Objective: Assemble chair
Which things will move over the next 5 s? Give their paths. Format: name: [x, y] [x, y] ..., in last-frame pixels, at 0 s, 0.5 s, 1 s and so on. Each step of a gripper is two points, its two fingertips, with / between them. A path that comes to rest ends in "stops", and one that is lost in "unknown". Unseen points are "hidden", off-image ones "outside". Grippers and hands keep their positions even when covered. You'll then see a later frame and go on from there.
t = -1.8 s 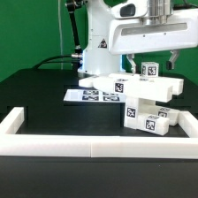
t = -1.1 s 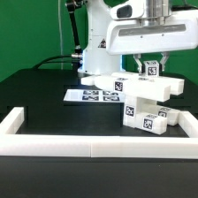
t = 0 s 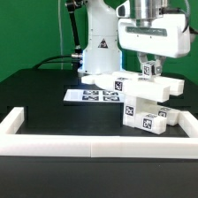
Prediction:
gripper: [147, 71]/[155, 73] [150, 71]/[154, 73] [151, 70]/[154, 74] [146, 69]/[161, 75] [142, 70]/[166, 74] [140, 72]/[169, 72] [140, 73]/[168, 71] [147, 73]/[159, 72] [147, 72]/[159, 72] [148, 71]/[157, 73] [149, 71]/[156, 73]

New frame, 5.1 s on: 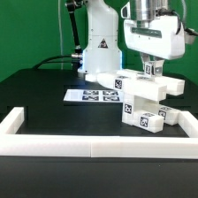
gripper: [149, 71]/[155, 73] [151, 70]/[154, 73] [151, 69]/[155, 74] [147, 69]/[161, 74] [142, 70]/[167, 72] [141, 72]/[169, 71] [145, 72]/[164, 71] [148, 72]/[159, 71] [148, 72]/[159, 72] [149, 71]/[159, 73] [151, 71]/[159, 72]

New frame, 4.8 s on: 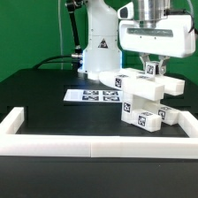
white chair assembly: [139, 96] [142, 95] stops
white tagged cube nut: [153, 68] [157, 69] [159, 69] [160, 70] [160, 70] [160, 70] [160, 70] [160, 70] [160, 70] [160, 70] [158, 70]
gripper: [150, 71]/[159, 73] [156, 70]/[161, 73] [155, 70]/[163, 73] [153, 55]/[164, 58] [153, 52]/[163, 54] [150, 49]/[164, 50] [147, 52]/[159, 53] [150, 60]/[163, 63] [156, 67]/[167, 71] [153, 69]/[166, 74] [144, 70]/[159, 74]

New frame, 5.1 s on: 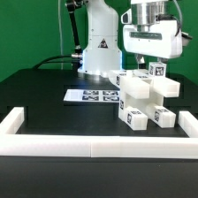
white chair assembly: [142, 95] [140, 96] [133, 97] [130, 98] [128, 99] [124, 101] [120, 102] stops
white tagged cube nut: [157, 70] [155, 70] [148, 70] [145, 71] [142, 71] [138, 72] [133, 73] stops
gripper: [143, 70]/[158, 74] [139, 70]/[155, 74] [129, 72]/[146, 76] [126, 71]/[143, 74] [122, 74]/[139, 77] [115, 73]/[134, 76] [106, 75]/[126, 78] [105, 73]/[126, 75] [106, 73]/[127, 75] [127, 66]/[147, 67] [129, 67]/[150, 69]

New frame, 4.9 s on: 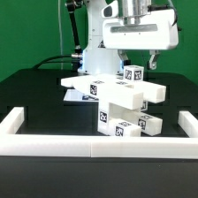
white chair assembly: [119, 103] [119, 103] [119, 103] [119, 103] [119, 103] [119, 103] [119, 103] [119, 103] [119, 103] [118, 103] [102, 96]
white tagged cube nut: [134, 74] [134, 74] [134, 74] [134, 74] [134, 74] [134, 74] [134, 74] [134, 74] [134, 74] [132, 74] [108, 72]
gripper: [129, 67]/[149, 69] [132, 69]/[158, 69] [132, 70]/[159, 69] [134, 73]/[160, 72] [137, 75]/[162, 73] [134, 77]/[160, 76] [133, 81]/[157, 79] [132, 83]/[156, 81] [129, 90]/[153, 89] [128, 91]/[152, 90] [128, 97]/[151, 96]

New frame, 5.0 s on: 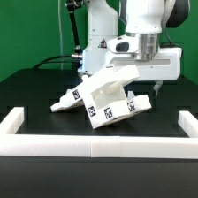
white chair assembly: [102, 96] [102, 96] [102, 96] [101, 96] [101, 96] [101, 96] [101, 96] [103, 96] [109, 97] [111, 97] [114, 97]
white tagged cube nut: [108, 72] [108, 72] [106, 73] [105, 73] [105, 73] [105, 73] [105, 73] [109, 73] [119, 71] [127, 72] [135, 76]
white tagged cube nut: hidden hidden [141, 104] [141, 104] [141, 104] [141, 104] [141, 104] [141, 104] [141, 104] [145, 105] [157, 107]
gripper: [128, 97]/[151, 96] [127, 99]/[151, 98] [129, 100]/[154, 99] [128, 94]/[152, 93] [135, 71]/[160, 69] [133, 69]/[158, 67] [125, 66]/[152, 63] [125, 67]/[154, 64] [127, 73]/[156, 71] [127, 75]/[156, 73] [129, 76]/[158, 74]

